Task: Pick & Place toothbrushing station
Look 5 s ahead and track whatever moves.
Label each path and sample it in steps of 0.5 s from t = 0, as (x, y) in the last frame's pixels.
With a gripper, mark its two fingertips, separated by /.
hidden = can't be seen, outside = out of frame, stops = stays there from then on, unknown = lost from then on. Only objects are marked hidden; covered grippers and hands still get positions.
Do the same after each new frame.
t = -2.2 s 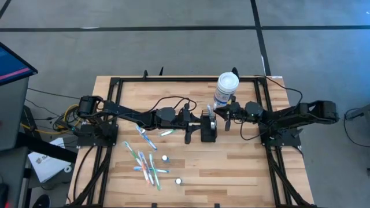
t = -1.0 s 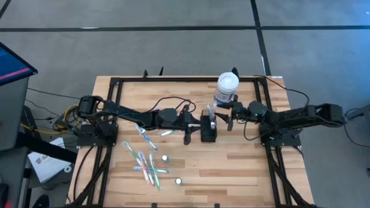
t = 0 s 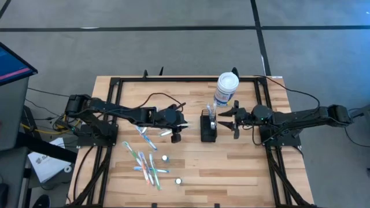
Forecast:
green and white toothbrush: (176, 129) (176, 129) (176, 129) (176, 129) (176, 129) (176, 129) (176, 129) (176, 128) (180, 127) (185, 121) (190, 118)
robot's left gripper: (187, 122)/(187, 126) (179, 119)/(180, 122) (172, 123)/(172, 126) (166, 125)/(167, 130) (167, 124)/(168, 130) (167, 128)/(169, 133) (167, 129)/(168, 133) (168, 130)/(168, 131) (174, 128)/(174, 129) (178, 124)/(178, 124) (185, 121)/(185, 121)

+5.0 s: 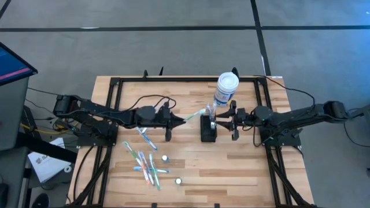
green and white toothbrush: (190, 117) (197, 120) (199, 121) (200, 121) (199, 122) (206, 119) (215, 115) (219, 112) (217, 111) (215, 112) (214, 115)
robot's left gripper: (186, 121)/(186, 121) (193, 124)/(193, 124) (197, 124)/(197, 124) (197, 124)/(197, 124) (196, 123)/(197, 126) stops
robot's right gripper: (215, 121)/(215, 116) (211, 120)/(211, 115) (206, 121)/(206, 116) (206, 119)/(206, 115) (206, 118)/(206, 117) (210, 115)/(210, 115) (220, 110)/(220, 110) (224, 106)/(224, 106) (222, 104)/(222, 104) (221, 103)/(221, 103) (216, 107)/(216, 107)

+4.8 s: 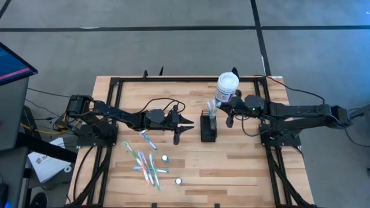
robot's left gripper: (194, 123)/(194, 127) (194, 123)/(194, 127) (194, 123)/(194, 127) (194, 123)/(194, 127) (194, 123)/(194, 127) (193, 123)/(194, 127) (193, 124)/(193, 128) (184, 123)/(185, 126) (168, 119)/(169, 122) (157, 113)/(159, 115) (153, 110)/(155, 112)
robot's right gripper: (218, 106)/(218, 106) (215, 109)/(215, 109) (215, 111)/(215, 111) (215, 112)/(215, 111) (214, 113)/(215, 109) (214, 114)/(216, 107) (217, 110)/(219, 103) (219, 112)/(220, 105) (219, 123)/(219, 116) stops

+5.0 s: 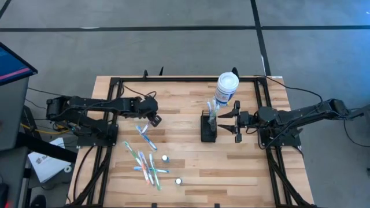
purple and white toothbrush: (150, 121) (150, 121) (150, 121) (150, 121) (150, 121) (150, 120) (150, 119) (161, 113) (174, 108) (182, 106) (190, 104)
robot's left gripper: (153, 110)/(155, 112) (150, 111)/(153, 114) (151, 111)/(155, 114) (152, 111)/(156, 114) (153, 111)/(157, 114) (153, 112)/(156, 115) (156, 113)/(156, 114) (168, 107)/(168, 107) (180, 102)/(180, 102) (187, 102)/(187, 103) (192, 98)/(192, 98)

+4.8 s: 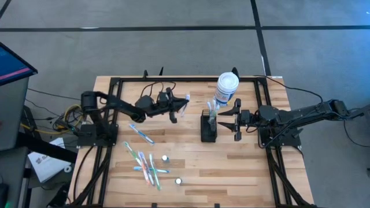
purple and white toothbrush: (186, 105) (196, 102) (203, 100) (206, 100) (207, 101) (207, 104) (208, 106) (208, 108) (209, 111) stops
robot's left gripper: (189, 100)/(189, 100) (199, 97)/(199, 97) (207, 96)/(207, 96) (208, 95)/(208, 95) (210, 97)/(210, 97) (211, 99)/(211, 99) (209, 101)/(209, 102) (210, 102)/(210, 103) (210, 101)/(210, 105) (202, 100)/(202, 104) (183, 114)/(183, 117)
robot's right gripper: (218, 122)/(218, 115) (218, 122)/(218, 115) (218, 122)/(218, 114) (217, 116)/(218, 109) stops

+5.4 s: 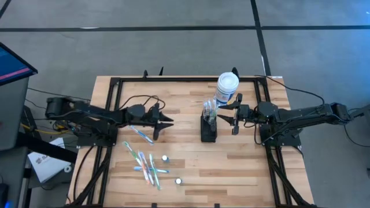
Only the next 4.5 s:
robot's left gripper: (174, 121)/(174, 125) (165, 124)/(165, 127) (153, 129)/(155, 131) (143, 133)/(145, 134) (141, 132)/(142, 135) (141, 130)/(143, 134) (134, 130)/(135, 134) (137, 129)/(138, 134) (139, 131)/(139, 135) (147, 133)/(147, 138)

